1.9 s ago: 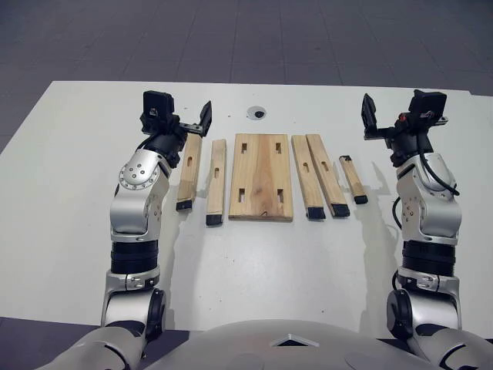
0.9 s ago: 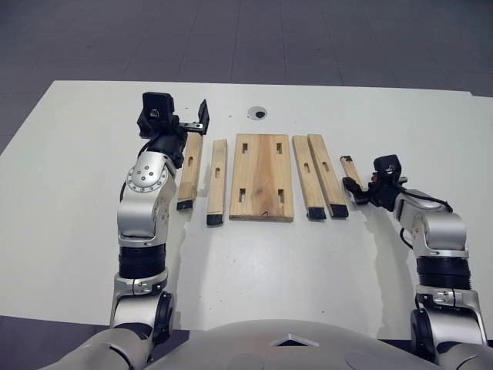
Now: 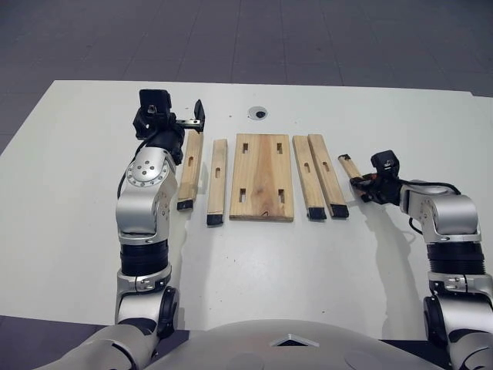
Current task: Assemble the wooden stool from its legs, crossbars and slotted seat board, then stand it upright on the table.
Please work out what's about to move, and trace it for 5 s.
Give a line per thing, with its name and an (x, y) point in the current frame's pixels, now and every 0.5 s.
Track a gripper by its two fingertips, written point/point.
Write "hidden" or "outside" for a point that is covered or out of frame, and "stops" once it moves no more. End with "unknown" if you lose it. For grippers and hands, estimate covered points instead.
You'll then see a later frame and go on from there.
short wooden crossbar with two black ends: (355, 178) (353, 27) (293, 52) (289, 60) (285, 68) (283, 75) (282, 82) (135, 34) (174, 140) (176, 144) (177, 144)
left gripper: (143, 101)/(200, 99) (215, 35)/(256, 24) (287, 8)/(317, 2) (284, 15)/(306, 11) (281, 22)/(296, 20) (277, 31)/(287, 29) (270, 40)/(280, 39) (98, 22)/(111, 21) (152, 111)/(160, 108) (154, 118)/(162, 116) (158, 119)/(166, 117)
right gripper: (350, 180)/(364, 176) (344, 33)/(365, 24) (289, 71)/(306, 60) (284, 77)/(301, 66) (280, 84)/(297, 71) (277, 89)/(296, 72) (274, 95)/(297, 69) (349, 75)/(398, 64) (389, 53)/(443, 63) (384, 53)/(438, 62) (378, 45)/(433, 53)

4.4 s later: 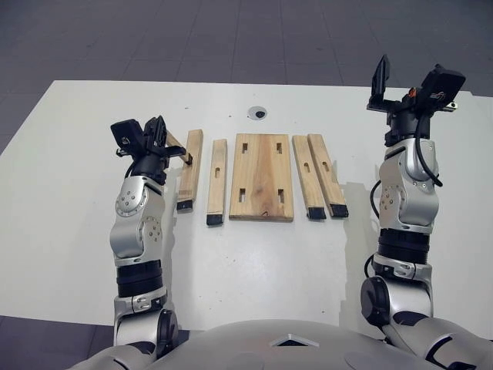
short wooden crossbar with two black ends: (176, 144) (176, 144) (177, 143) (178, 143) (179, 142) (180, 142) (180, 142) (181, 142) (181, 143) (189, 149) (191, 152)
slotted wooden leg: (190, 170) (189, 170) (189, 170) (189, 170) (190, 169) (190, 169) (190, 169) (190, 169) (190, 169) (195, 174) (197, 177)
left gripper: (153, 118)/(161, 116) (157, 118)/(165, 117) (161, 119)/(169, 118) (165, 119)/(173, 119) (162, 109)/(185, 106) (112, 21)/(172, 21) (128, 40)/(190, 41) (107, 25)/(174, 25) (88, 0)/(162, 0) (144, 75)/(200, 77) (123, 65)/(179, 65)
right gripper: (385, 55)/(438, 64) (379, 47)/(434, 54) (374, 39)/(430, 45) (368, 32)/(426, 35) stops

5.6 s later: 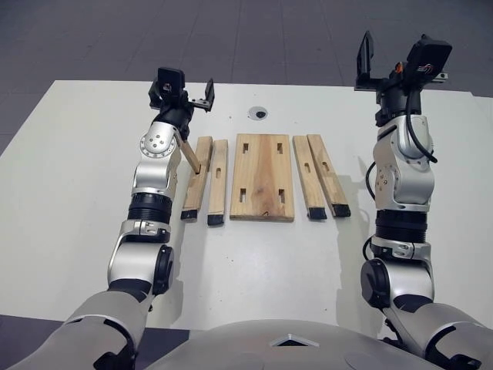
short wooden crossbar with two black ends: (188, 152) (185, 153) (187, 153) (190, 153) (193, 152) (198, 151) (183, 141) (179, 136) stops
slotted wooden leg: (196, 177) (196, 177) (196, 177) (196, 177) (197, 177) (199, 176) (186, 169) (184, 164) stops
left gripper: (156, 77)/(212, 79) (153, 63)/(209, 66) (158, 114)/(208, 118) (164, 165)/(208, 170) (171, 195)/(206, 200) (179, 195)/(202, 199) (169, 186)/(188, 189) (171, 176)/(183, 177) (169, 175)/(186, 175) (161, 178)/(190, 179) (158, 178)/(194, 180)
right gripper: (367, 31)/(424, 34) (366, 35)/(421, 39) (372, 50)/(427, 54) (377, 65)/(432, 69) (380, 73)/(435, 78) (379, 72)/(434, 77) (380, 51)/(435, 57) (363, 36)/(387, 42) (352, 37)/(361, 41) (351, 44)/(359, 47) (353, 45)/(360, 49)

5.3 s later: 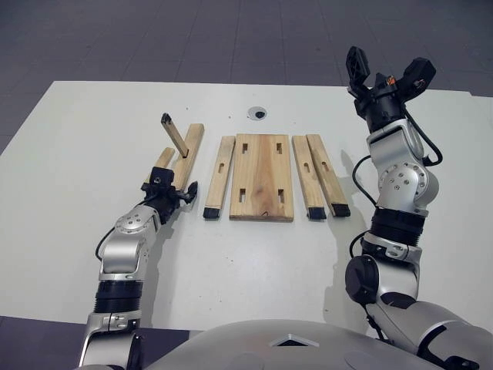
short wooden crossbar with two black ends: (175, 135) (182, 135) (196, 69) (225, 1) (273, 1) (275, 3) (270, 13) (336, 3) (316, 27) (310, 43) (307, 109)
slotted wooden leg: (186, 163) (191, 163) (206, 103) (231, 41) (267, 41) (267, 48) (280, 54) (352, 32) (345, 52) (347, 57) (351, 107)
slotted wooden seat board: (262, 177) (262, 177) (262, 177) (262, 177) (262, 177) (262, 177) (262, 177) (262, 177) (263, 177) (267, 163) (267, 163)
left gripper: (156, 177)/(196, 181) (169, 177)/(196, 181) (182, 128)/(205, 133) (199, 74)/(226, 84) (230, 67)/(257, 82) (232, 71)/(259, 86) (243, 81)/(270, 97) (241, 143)/(256, 184) (251, 179)/(250, 219) (253, 163)/(260, 202) (157, 63)/(211, 80)
right gripper: (354, 46)/(361, 50) (354, 45)/(362, 50) (347, 23)/(364, 25) (328, 0)/(355, 0) (302, 0)/(327, 0) (300, 0)/(319, 0) (320, 0)/(337, 0) (397, 0)/(410, 0) (379, 0)/(393, 0) (376, 0)/(389, 0) (367, 59)/(380, 63)

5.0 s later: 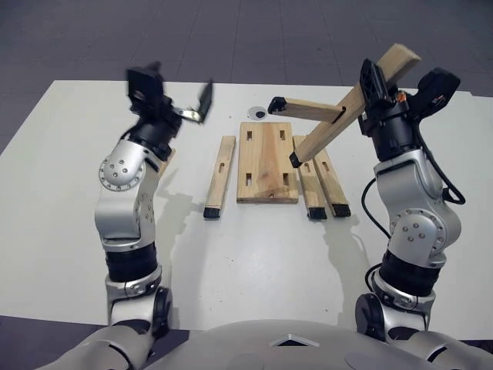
short wooden crossbar with two black ends: (307, 109) (306, 132) (301, 132) (288, 145) (291, 152) (303, 151) (310, 156) (306, 156) (287, 160) (280, 162) (280, 162)
slotted wooden leg: (351, 107) (341, 141) (338, 137) (329, 138) (332, 137) (342, 134) (347, 135) (344, 137) (330, 148) (325, 152) (325, 152)
slotted wooden leg: (308, 177) (308, 177) (308, 177) (311, 177) (317, 176) (324, 175) stops
slotted wooden leg: (328, 175) (328, 175) (328, 175) (329, 175) (333, 174) (339, 171) (344, 167) stops
slotted wooden seat board: (267, 163) (267, 163) (267, 162) (270, 163) (274, 165) (278, 166) (281, 166) (280, 167) (273, 168) stops
left gripper: (157, 63)/(211, 80) (132, 42)/(191, 32) (125, 41)/(182, 24) (120, 36)/(176, 14) (124, 35)/(179, 13) (134, 36)/(190, 15) (137, 41)/(191, 25) (114, 44)/(172, 39) (121, 46)/(179, 42) (132, 58)/(189, 54) (143, 72)/(200, 68)
right gripper: (367, 59)/(380, 63) (360, 103)/(371, 108) (355, 98)/(366, 103) (334, 102)/(350, 104) (327, 108)/(347, 108) (342, 89)/(365, 92) (378, 30)/(414, 32) (370, 117)/(418, 79) (341, 145)/(376, 104) (340, 167)/(372, 135) (352, 184)/(386, 166)

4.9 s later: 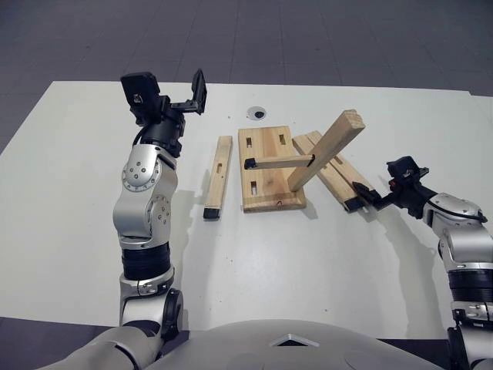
slotted wooden leg: (328, 173) (324, 175) (324, 175) (324, 175) (324, 176) (324, 177) (324, 177) (324, 177) (323, 177) (320, 177) (315, 178)
slotted wooden leg: (344, 167) (344, 167) (344, 167) (370, 172) (386, 209) (369, 257) (369, 257) (369, 257) (372, 255) (383, 246) (389, 230)
left gripper: (143, 72)/(200, 69) (143, 72)/(201, 67) (140, 73)/(196, 69) (140, 37)/(185, 34) (170, 0)/(204, 0) (218, 10)/(245, 7) (228, 34)/(244, 26) (232, 47)/(247, 38) (241, 32)/(256, 23) (239, 36)/(253, 29) (246, 39)/(259, 32)
right gripper: (353, 182)/(389, 163) (348, 193)/(374, 174) (349, 192)/(367, 180) (382, 107)/(399, 96) (392, 74)/(406, 65) (363, 177)/(373, 166) (367, 218)/(385, 200) (367, 227)/(394, 209) (357, 245)/(382, 227) (356, 230)/(374, 215) (362, 217)/(377, 204)

